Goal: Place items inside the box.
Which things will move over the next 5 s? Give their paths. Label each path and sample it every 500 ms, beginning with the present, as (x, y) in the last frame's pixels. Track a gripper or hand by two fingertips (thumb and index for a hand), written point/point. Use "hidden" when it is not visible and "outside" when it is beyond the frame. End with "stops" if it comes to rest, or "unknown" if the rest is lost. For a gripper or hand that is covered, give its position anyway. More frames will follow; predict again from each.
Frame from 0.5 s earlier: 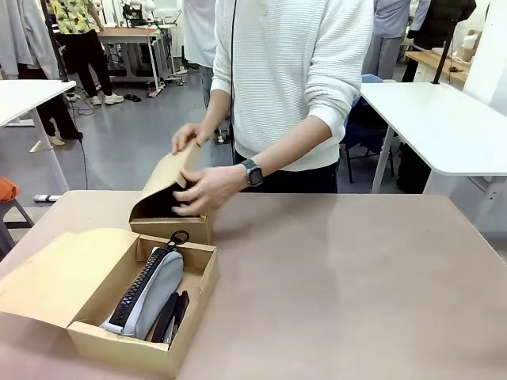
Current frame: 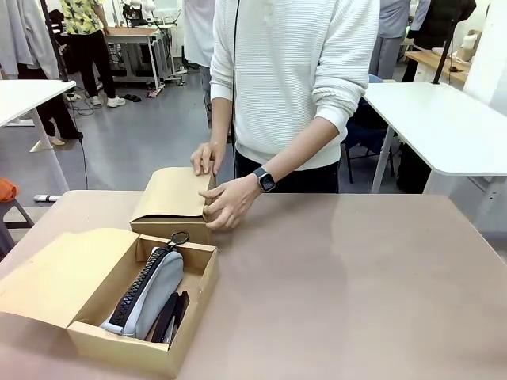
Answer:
human hand on the left: (215, 174)/(206, 173) (217, 180)/(209, 183) (219, 186)/(212, 192) (221, 191)/(215, 202) (220, 195)/(214, 208) (220, 196)/(214, 209) (227, 197)/(221, 210) (241, 198)/(236, 211) (256, 198)/(250, 211) (259, 197)/(253, 210) (251, 196)/(245, 209)
human hand on the right: (198, 193)/(204, 211) (235, 195)/(241, 212) (272, 197)/(278, 212) (310, 198)/(315, 212) (329, 199)/(335, 212) (328, 200)/(334, 213) (333, 202)/(338, 214) (341, 201)/(346, 214) (349, 201)/(353, 214) (351, 201)/(356, 214) (345, 200)/(350, 213)
robot's left gripper: outside outside outside outside outside outside/(9, 220) outside/(8, 237) (1, 303)/(21, 265) (6, 310)/(26, 273) outside/(9, 269) (5, 312)/(25, 276)

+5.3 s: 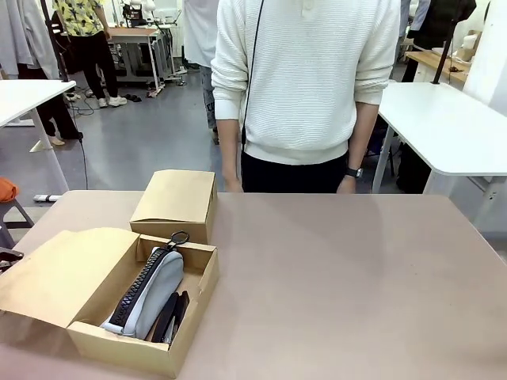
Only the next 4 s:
long brown cardboard box: (117, 299) (125, 296) (133, 292) (140, 288) (143, 295) (145, 302) stops
robot's left gripper: (21, 312)/(39, 276) (41, 279)/(53, 247) (51, 215)/(58, 187) (106, 213)/(123, 185) (144, 260)/(163, 231) (149, 284)/(169, 253) (150, 279)/(169, 248) (86, 211)/(106, 200) (49, 247)/(53, 264)

